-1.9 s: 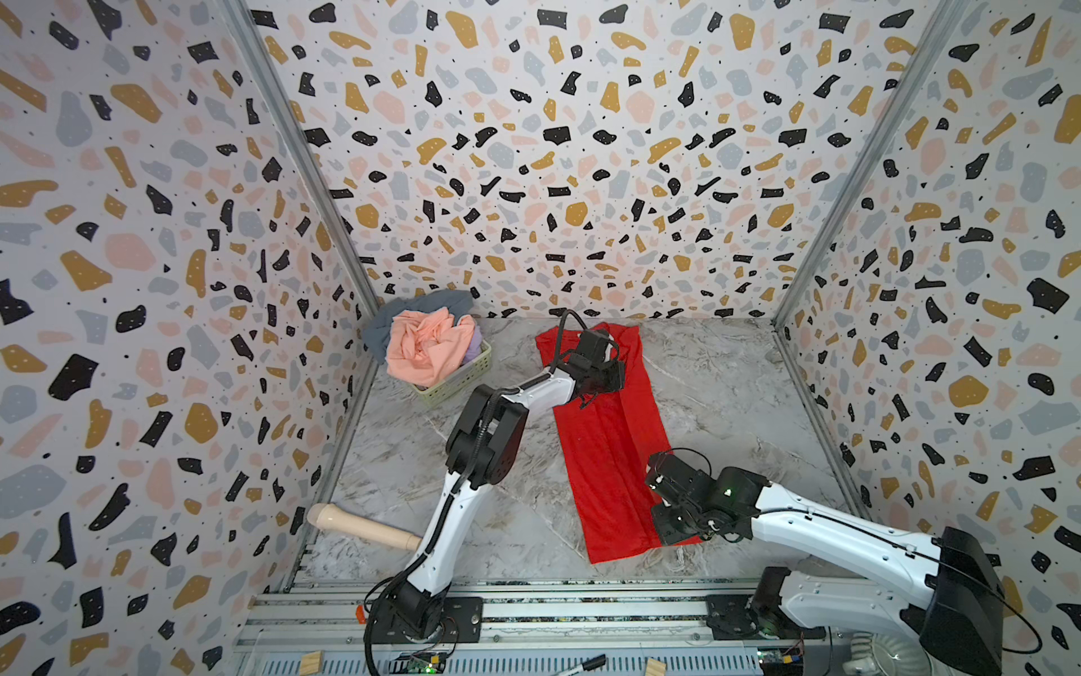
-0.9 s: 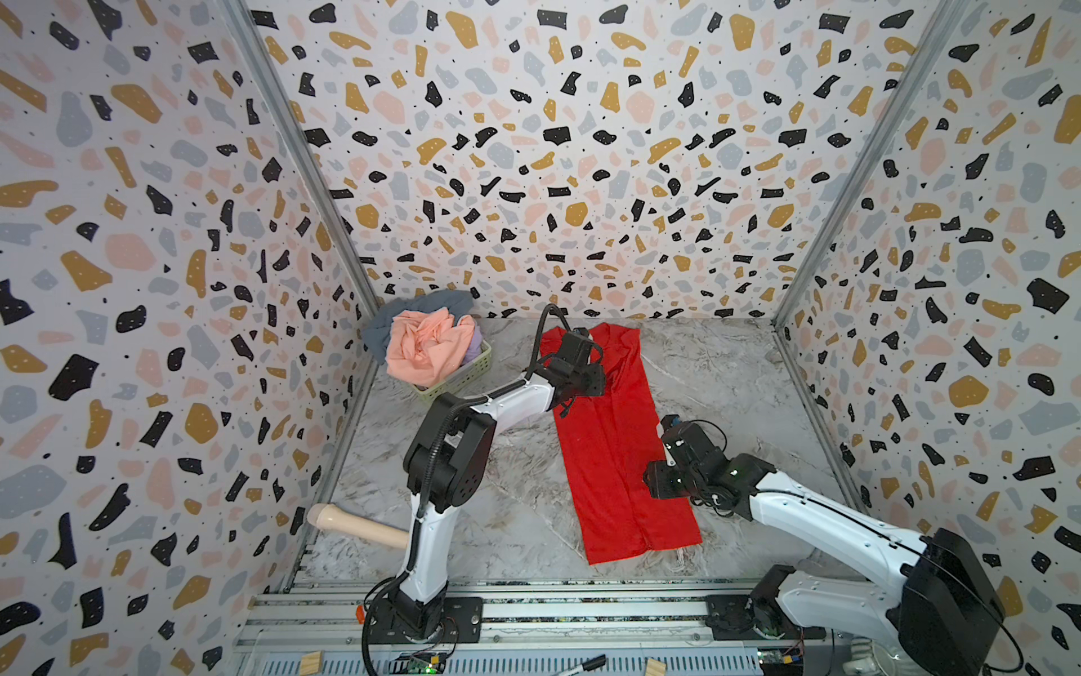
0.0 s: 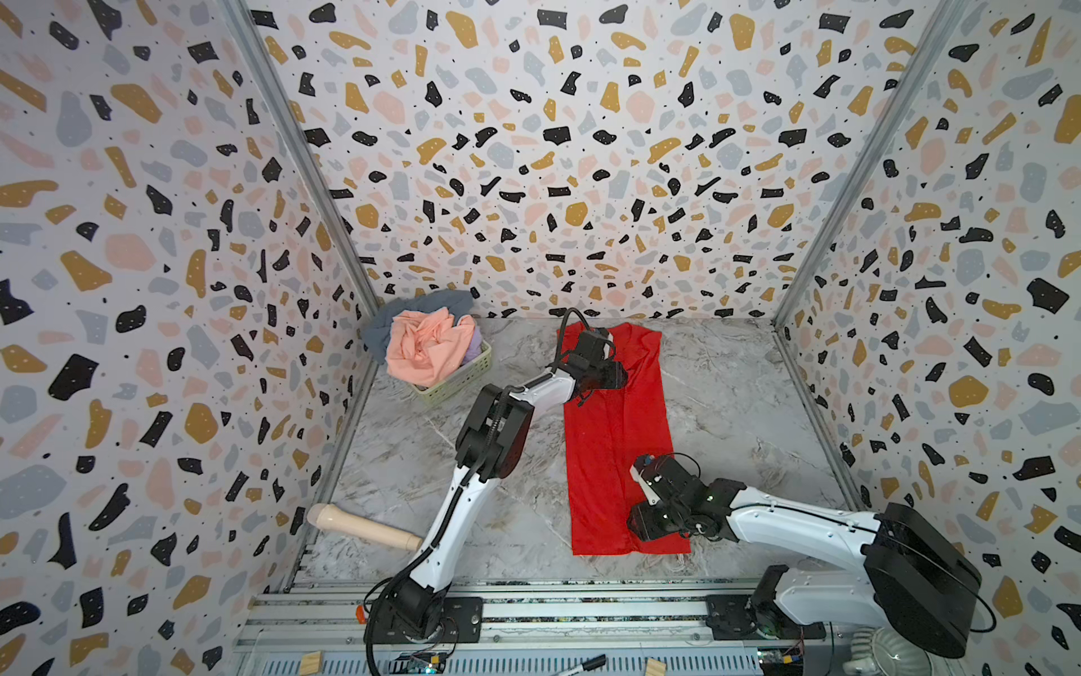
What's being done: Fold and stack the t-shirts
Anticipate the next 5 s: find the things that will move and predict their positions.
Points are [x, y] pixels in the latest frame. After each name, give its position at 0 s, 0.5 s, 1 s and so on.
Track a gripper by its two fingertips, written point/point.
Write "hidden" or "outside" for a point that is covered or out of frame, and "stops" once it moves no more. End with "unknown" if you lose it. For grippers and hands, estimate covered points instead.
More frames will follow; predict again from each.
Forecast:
red t-shirt: [620, 439] [620, 439] [620, 439] [620, 439] [615, 435] [612, 408] [613, 404] [613, 404] [613, 404] [611, 405] [606, 427]
robot's left gripper: [614, 375]/[629, 375] [580, 406]/[598, 407] [560, 525]/[579, 526] [578, 549]/[583, 549] [586, 532]/[586, 532] [581, 430]/[581, 430] [567, 395]/[584, 391] [546, 413]/[567, 409] [557, 486]/[577, 482] [576, 467]/[576, 467] [581, 507]/[581, 507]
robot's right gripper: [628, 525]/[646, 520] [658, 485]/[683, 488] [673, 521]/[696, 528] [675, 548]/[678, 549] [668, 515]/[668, 515] [660, 424]/[661, 424] [648, 392]/[663, 399] [663, 428]/[681, 436] [659, 479]/[676, 489] [659, 471]/[659, 471] [662, 494]/[662, 494]

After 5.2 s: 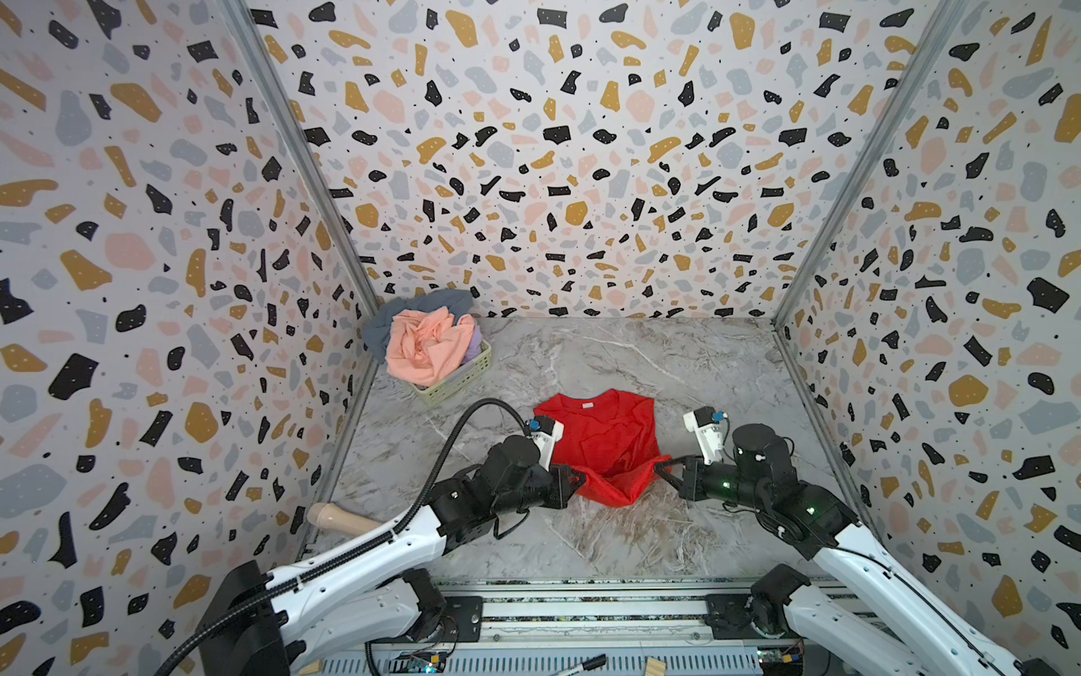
red t-shirt: [603, 441] [601, 441] [600, 438] [600, 438] [596, 434] [628, 429] [699, 444] [771, 466] [791, 472] [807, 481] [792, 472]
robot's left gripper: [584, 474]/[584, 474] [561, 413]/[561, 413] [542, 389]/[557, 384] [572, 402]/[590, 400] [567, 428]/[585, 425] [591, 426]/[609, 424] [586, 383]/[609, 383] [573, 391]/[596, 390] [568, 393]/[592, 392] [560, 391]/[584, 389] [549, 388]/[573, 385]
robot's right gripper: [655, 466]/[655, 466] [634, 402]/[634, 402] [626, 380]/[640, 386] [618, 418]/[634, 421] [602, 437]/[620, 439] [643, 426]/[660, 433] [733, 442]/[750, 459] [744, 432]/[762, 450] [752, 450]/[769, 468] [769, 461]/[786, 481] [738, 452]/[756, 468]

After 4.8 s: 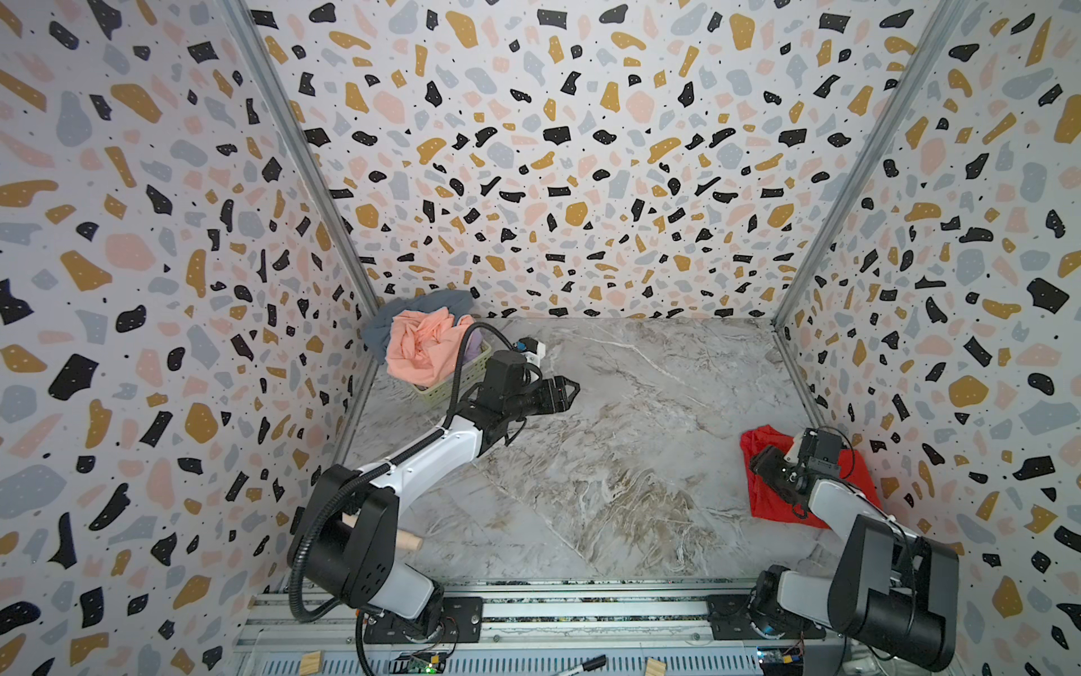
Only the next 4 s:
red t-shirt: [806, 478] [772, 463] [777, 470] [780, 472] [777, 478] stops
robot's left gripper: [554, 390]/[578, 387] [543, 388]/[567, 384] [540, 387]/[565, 383] [537, 386]/[562, 382] [532, 385]/[557, 381] [473, 372]/[514, 366] [398, 428]/[442, 415] stops
robot's right gripper: [751, 459]/[769, 477] [711, 447]/[729, 460] [728, 448]/[749, 466] [736, 437]/[756, 455] [730, 451]/[750, 468] [728, 401]/[761, 419] [736, 404]/[775, 418] [717, 415]/[758, 420] [709, 416]/[750, 419]

